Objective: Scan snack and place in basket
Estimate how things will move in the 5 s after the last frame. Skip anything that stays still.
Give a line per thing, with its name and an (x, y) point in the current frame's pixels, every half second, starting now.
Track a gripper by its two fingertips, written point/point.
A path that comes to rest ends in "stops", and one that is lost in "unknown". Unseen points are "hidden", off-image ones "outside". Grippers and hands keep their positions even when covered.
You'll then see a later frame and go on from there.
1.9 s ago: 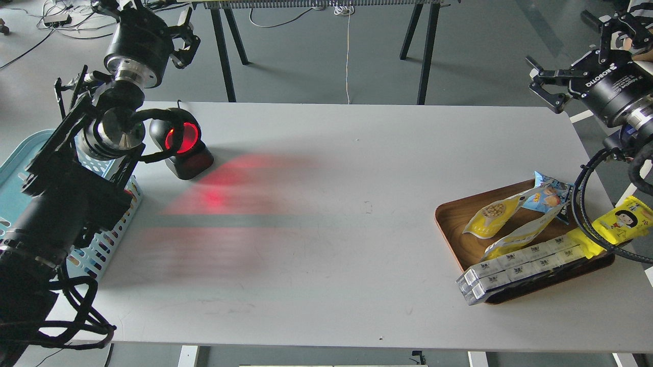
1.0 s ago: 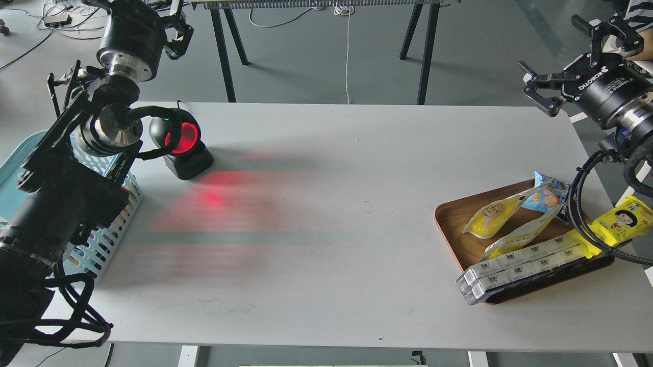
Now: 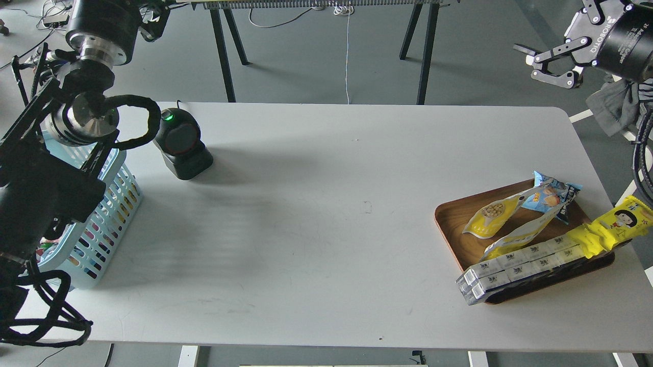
yellow and white snack pouch: (496, 214) (496, 214) (496, 214) (496, 214) (496, 214) (496, 214) (496, 214) (495, 213) (495, 153) (441, 106) (344, 138)
robot's right gripper: outside/(516, 43) (466, 20)/(472, 79) (471, 91)/(500, 140) (479, 130)/(511, 177) (517, 150)/(541, 197) (525, 154)/(543, 195) (515, 180)/(521, 195) (520, 188)/(520, 188) (522, 129)/(522, 129) (472, 65)/(472, 65) (364, 108)/(364, 108)

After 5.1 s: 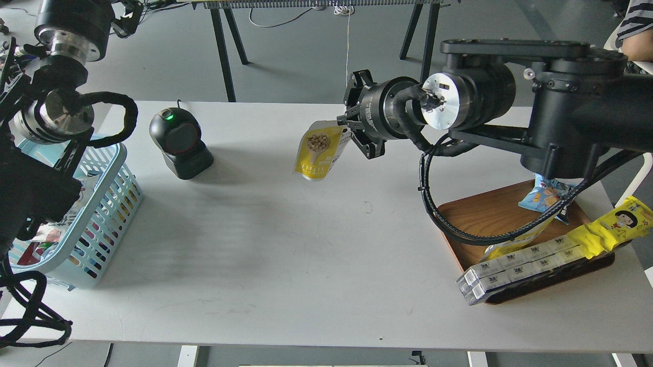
yellow and white snack pouch: (321, 149) (284, 187) (290, 192) stops
robot's left gripper: outside outside outside outside outside outside (177, 108)/(137, 81) (268, 152)/(233, 117) (313, 164)/(279, 129) (296, 184)/(263, 153) (285, 179)/(282, 176)
robot's right gripper: (345, 118)/(345, 118) (291, 166)/(291, 166) (288, 144)/(303, 185) (310, 92)/(320, 143) outside/(392, 43) (535, 24)/(488, 61) (538, 46)/(492, 79) (543, 44)/(497, 77) (544, 47)/(498, 80) (542, 47)/(495, 80) (540, 43)/(494, 76)

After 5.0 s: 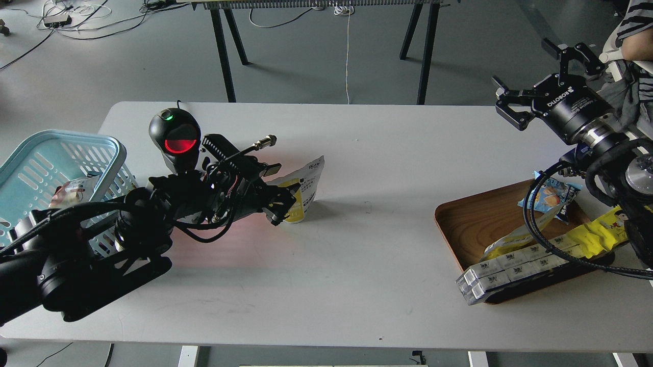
yellow and white snack pouch: (294, 192) (284, 172) (274, 151) (265, 147) (271, 143) (263, 154) (257, 143) (249, 144) (176, 105) (47, 70) (10, 122)
robot's left gripper: (286, 180)/(281, 175) (280, 174)/(280, 174) (260, 138)/(260, 138) (250, 132)/(250, 132) (257, 123)/(257, 123) (244, 140)/(244, 140) (239, 123)/(239, 123) (223, 135)/(223, 135) (149, 93)/(149, 93) outside outside

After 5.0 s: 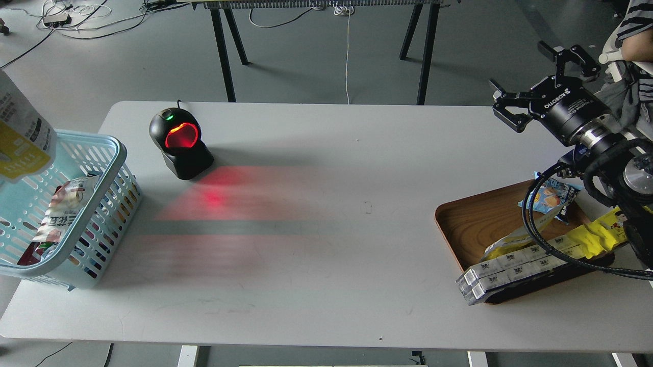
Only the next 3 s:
yellow and white snack pouch: (8, 127) (13, 194) (17, 214) (18, 224) stops
robot's left gripper: outside outside outside outside outside outside outside/(169, 21)
robot's right gripper: (536, 46)/(491, 79) (535, 46)/(490, 80) (533, 50)/(488, 83) (532, 49)/(488, 82) (532, 39)/(487, 75) (536, 14)/(489, 53) (550, 21)/(502, 58)

